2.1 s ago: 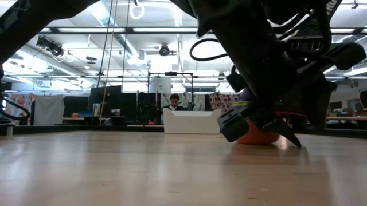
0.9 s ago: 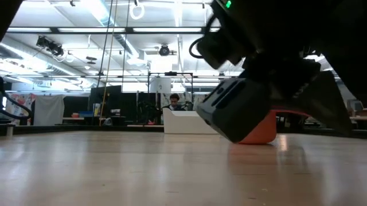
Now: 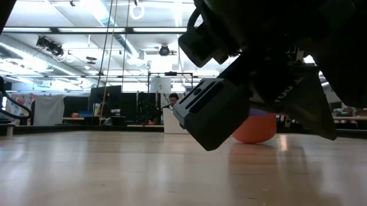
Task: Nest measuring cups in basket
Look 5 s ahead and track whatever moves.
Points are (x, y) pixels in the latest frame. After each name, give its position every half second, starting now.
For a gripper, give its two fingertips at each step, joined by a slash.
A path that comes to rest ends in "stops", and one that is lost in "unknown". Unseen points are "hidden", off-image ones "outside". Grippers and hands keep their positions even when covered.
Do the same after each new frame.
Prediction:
purple measuring cup: (247, 106) (186, 153) (180, 153) stops
stack of nested colorful measuring cups: (259, 121) (263, 121) (270, 123) (268, 121) stops
robot's left gripper: (331, 129)/(357, 102) (335, 127)/(362, 99) (337, 127)/(363, 99) (338, 125)/(363, 96) (256, 38)/(279, 15) outside (251, 8)/outside (247, 72)/(275, 53) (251, 111)/(275, 104) (242, 131)/(263, 129) (241, 135)/(259, 130)
robot's right gripper: (297, 100)/(295, 115) (302, 92)/(300, 110) (296, 62)/(293, 86) (280, 67)/(281, 88) (274, 27)/(271, 46) (270, 19)/(265, 39) (275, 14)/(269, 34) (278, 10)/(273, 31) (282, 1)/(277, 22) outside/(276, 18) outside/(275, 19)

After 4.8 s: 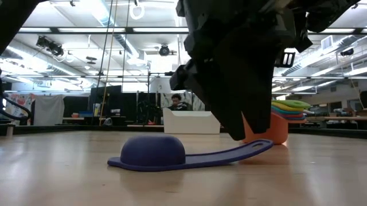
purple measuring cup: (179, 153) (179, 153) (179, 153) (179, 153) (180, 153) (185, 151) (193, 154) (198, 154) stops
robot's left gripper: (242, 135)/(263, 130) (247, 130)/(249, 130) (258, 130)/(275, 123) (253, 132)/(285, 120) (251, 134)/(278, 126) (240, 147)/(263, 146) (248, 144)/(280, 138) (254, 138)/(286, 129) (254, 139)/(283, 132) (253, 141)/(282, 136) (254, 158)/(283, 159)
robot's right gripper: outside/(276, 19) outside/(275, 19) outside/(272, 16) outside/(269, 19) outside/(268, 20) outside/(267, 19) outside/(267, 19) outside/(267, 19) outside/(267, 19) outside/(267, 18) outside/(265, 16)

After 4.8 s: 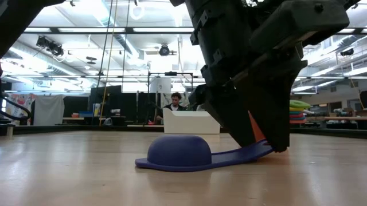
purple measuring cup: (198, 154) (198, 154) (198, 154) (198, 154) (198, 154) (198, 154) (198, 154) (197, 154) (182, 131) (172, 98) (199, 53)
robot's left gripper: (254, 158)/(283, 157) (256, 157)/(286, 157) (259, 156)/(288, 157) (264, 156)/(298, 154) (262, 156)/(295, 154) (255, 158)/(288, 157) (251, 164)/(283, 166) (250, 174)/(269, 178) (252, 164)/(273, 164) (225, 124)/(240, 120) (226, 71)/(238, 65)
robot's right gripper: outside/(265, 17) outside/(265, 16) outside/(265, 16) outside/(264, 16) outside/(264, 16) outside/(262, 13) outside/(262, 13) outside/(262, 13) outside/(262, 13) outside/(262, 12) outside/(267, 7)

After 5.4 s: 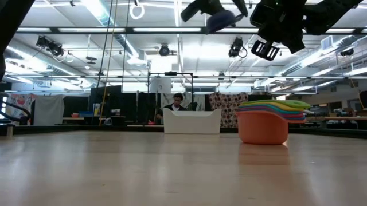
purple measuring cup: (224, 21) (237, 17) (239, 25) (242, 58) (247, 71) (246, 65) (246, 47) (246, 33) (247, 35) (247, 37) (245, 44)
robot's left gripper: (233, 30)/(243, 23) (240, 8)/(250, 0) (234, 5)/(245, 0) (238, 38)/(250, 36) (245, 43)/(257, 41) (245, 39)/(257, 38) (241, 15)/(251, 12) (246, 12)/(256, 8) (249, 11)/(259, 8) (247, 1)/outside outside
robot's right gripper: outside/(269, 8) (275, 2)/(266, 19) (266, 16)/(259, 31) (263, 17)/(255, 31) (255, 19)/(249, 33) (263, 17)/(254, 32) (261, 21)/(250, 35) (249, 30)/(240, 43) (244, 35)/(242, 39) (246, 33)/(244, 36) (242, 41)/(240, 44)

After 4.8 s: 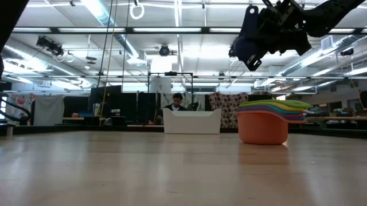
purple measuring cup: (246, 38) (244, 53) (261, 59) (269, 72) (275, 82) (273, 76) (270, 82) (249, 96) (243, 102) (246, 100) (259, 83)
stack of nested colorful measuring cups: (267, 121) (267, 121) (267, 121) (261, 120) (257, 120) (259, 120) (260, 121) (259, 121) (259, 121) (261, 121) (263, 121)
robot's right gripper: (245, 35)/(243, 38) (241, 57)/(239, 59) (255, 74)/(252, 74) (271, 84)/(267, 83) (269, 104)/(264, 101) (267, 88)/(262, 86) (264, 98)/(259, 95) (257, 100)/(242, 91) (268, 102)/(256, 95) (269, 101)/(266, 100) (292, 79)/(287, 78)

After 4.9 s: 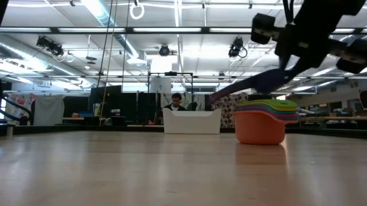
purple measuring cup: (258, 84) (264, 80) (257, 92) (255, 94) (254, 96) (250, 99) (245, 102) (241, 104) stops
robot's left gripper: outside outside outside outside outside outside outside outside (197, 12)/(210, 13) (189, 72)/(200, 73) (199, 107)/(210, 109)
robot's right gripper: (279, 83)/(275, 82) (296, 78)/(291, 76) (281, 86)/(277, 84) (274, 92)/(270, 90) (280, 95)/(276, 94) (278, 100)/(274, 98) (284, 104)/(271, 100) (278, 79)/(268, 76) (279, 38)/(273, 42) (292, 68)/(290, 77) (319, 65)/(319, 76)

